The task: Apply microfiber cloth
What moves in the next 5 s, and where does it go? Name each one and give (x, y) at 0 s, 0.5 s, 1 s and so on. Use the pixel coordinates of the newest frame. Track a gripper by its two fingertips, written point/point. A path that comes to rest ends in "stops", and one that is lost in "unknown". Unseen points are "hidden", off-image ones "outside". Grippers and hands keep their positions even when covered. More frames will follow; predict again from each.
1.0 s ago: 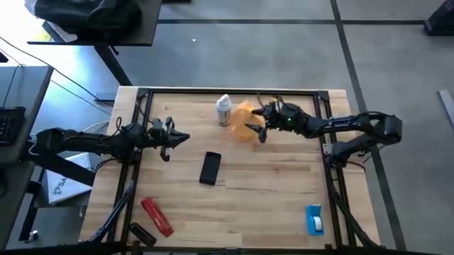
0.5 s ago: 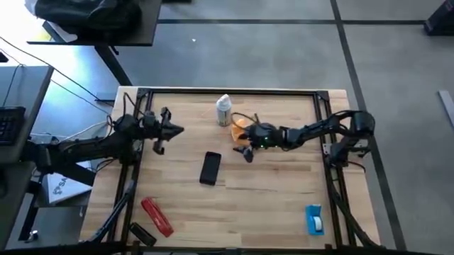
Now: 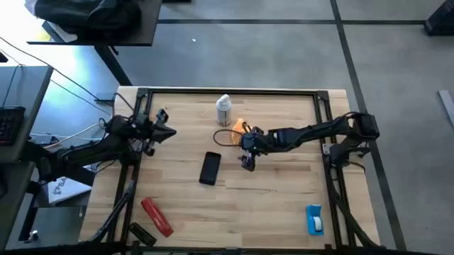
right gripper: (240, 145)/(238, 158) (251, 143)/(249, 153) (263, 140)/(261, 147) (277, 138)/(277, 140) (279, 141)/(279, 143) (283, 139)/(283, 141) (287, 137)/(287, 139) stops

